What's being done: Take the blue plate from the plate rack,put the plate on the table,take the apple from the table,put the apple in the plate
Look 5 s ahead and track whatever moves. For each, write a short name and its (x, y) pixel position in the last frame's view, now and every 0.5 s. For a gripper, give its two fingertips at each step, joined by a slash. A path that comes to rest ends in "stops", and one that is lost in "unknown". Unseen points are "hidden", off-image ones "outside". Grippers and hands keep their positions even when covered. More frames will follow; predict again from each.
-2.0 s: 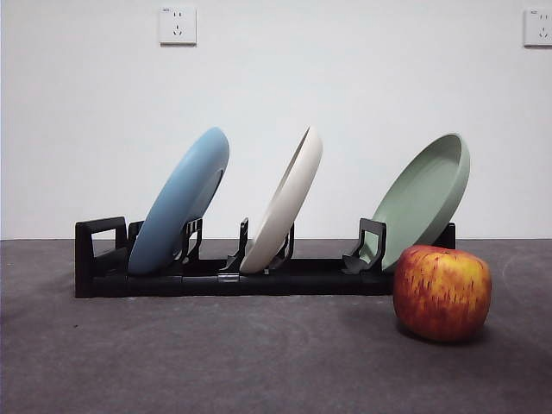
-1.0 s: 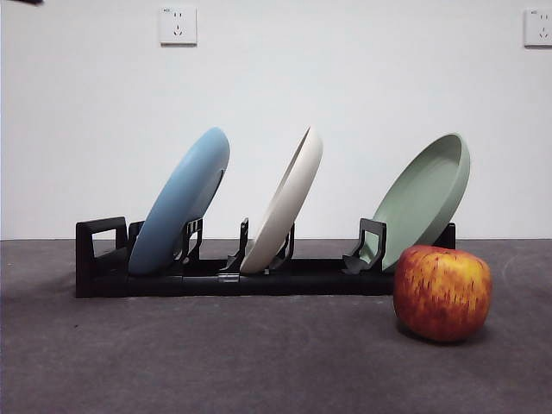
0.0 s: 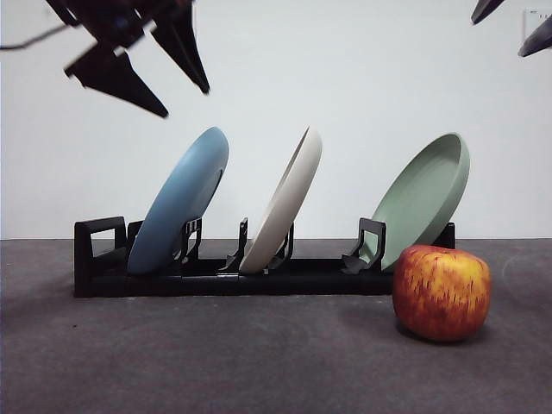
blue plate: (179, 201) (179, 201) (183, 192) (171, 81) (95, 40) (150, 210) (195, 327) (197, 331) stops
red-yellow apple: (442, 293) (442, 293) (442, 293) (442, 293) (442, 293) (442, 293) (442, 293) (442, 293) (445, 293) (358, 214) (264, 245)
left gripper: (166, 116)/(208, 93) (200, 146)/(231, 130) (219, 134)/(224, 134) (215, 22)/(220, 23) outside (233, 171)/(236, 183) (269, 340)/(272, 354) outside outside outside outside
right gripper: (474, 23)/(520, 55) (474, 23)/(520, 55) (474, 23)/(520, 55) (474, 24)/(521, 56) (490, 43)/(539, 74) (492, 46)/(546, 74) (473, 66)/(545, 88) (432, 154)/(519, 180) (408, 269)/(498, 275) (313, 229)/(404, 228) (218, 264)/(309, 258)

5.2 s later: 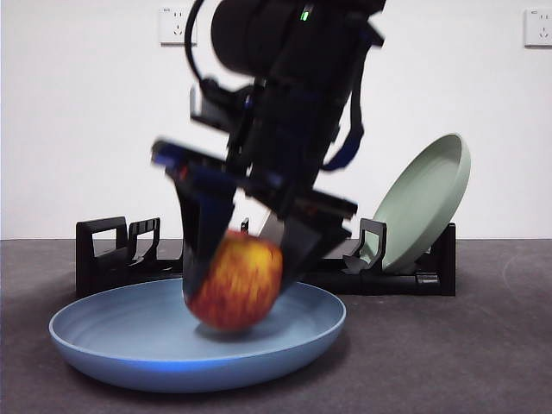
red-yellow apple: (235, 280) (241, 292) stops
left gripper: outside outside outside outside (165, 101)/(172, 91) (147, 94)/(156, 85) outside outside outside outside outside
right gripper: (189, 302)/(279, 293) (196, 304)/(291, 304) (295, 31)/(330, 50) outside (423, 81)/(428, 91) (424, 79)/(429, 89) (424, 79)/(429, 89) (424, 79)/(429, 89) (424, 79)/(429, 89) (424, 79)/(429, 89) outside

